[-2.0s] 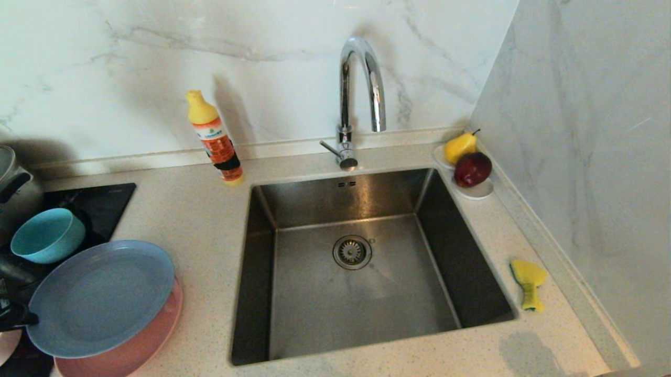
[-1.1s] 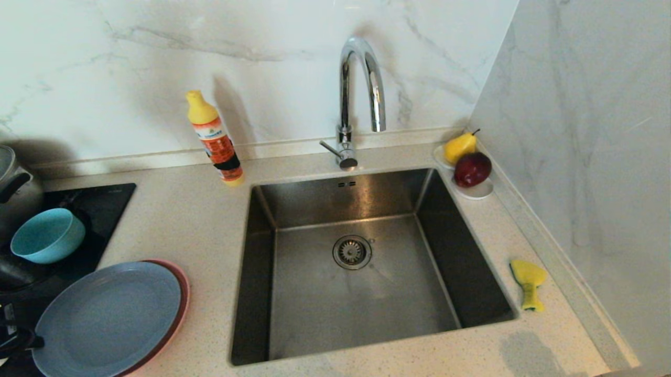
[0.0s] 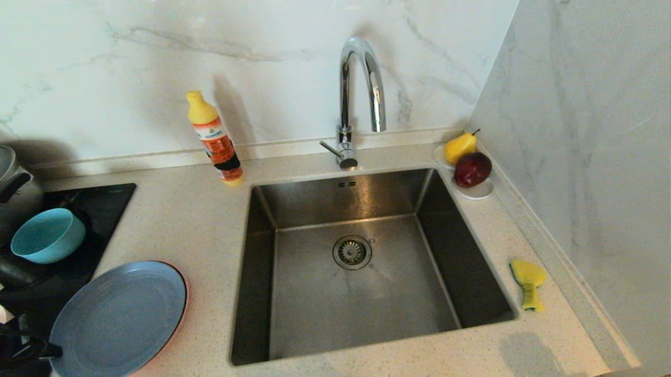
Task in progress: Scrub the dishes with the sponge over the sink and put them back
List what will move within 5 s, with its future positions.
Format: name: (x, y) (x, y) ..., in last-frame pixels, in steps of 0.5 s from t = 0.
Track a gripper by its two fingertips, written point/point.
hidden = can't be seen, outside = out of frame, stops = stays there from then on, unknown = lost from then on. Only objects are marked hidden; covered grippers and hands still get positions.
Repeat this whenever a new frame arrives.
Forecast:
robot's left gripper: (48, 358)/(56, 352) (28, 345)/(69, 318) (10, 297)/(19, 291) outside outside/(13, 305) outside/(24, 303) outside/(36, 309) outside/(38, 315) (9, 335)/(12, 333) (4, 329)/(5, 329) outside

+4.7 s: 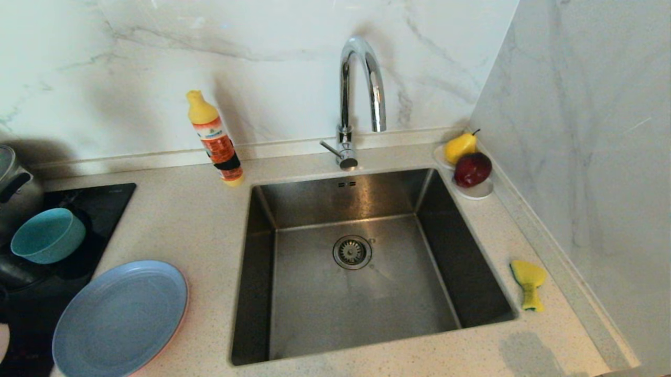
pink bowl: (0, 343) (4, 329) (43, 328) (89, 326) (95, 321) stops
robot's left gripper: outside (15, 299)/(16, 298) (93, 292)/(94, 292) (128, 299)/(129, 299) (127, 305)/(142, 298) (107, 280)/(145, 259) (78, 232)/(79, 232) (45, 216)/(51, 212) (38, 213)/(74, 194) (37, 227)/(79, 201) (45, 244)/(91, 216)

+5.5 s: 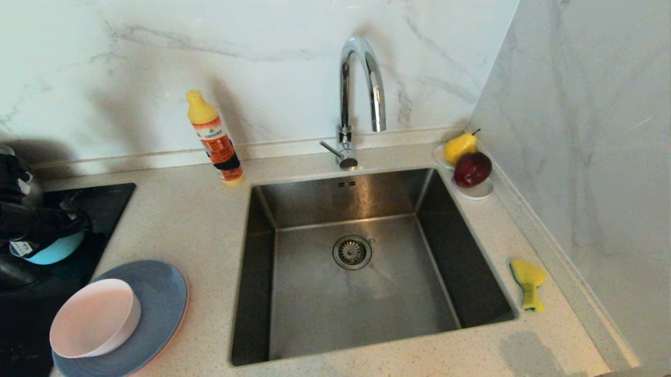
teal bowl: (47, 237) (37, 243) (46, 253) (59, 270) (67, 296) (73, 308) (90, 312) stops
robot's left gripper: (64, 242)/(87, 228) (69, 227)/(70, 226) (65, 219)/(67, 217) (101, 245)/(103, 244) (106, 268)/(108, 267) (116, 279)/(118, 278) (112, 281)/(122, 277) (93, 268)/(135, 247) (120, 166)/(121, 165) (133, 146)/(134, 146) outside

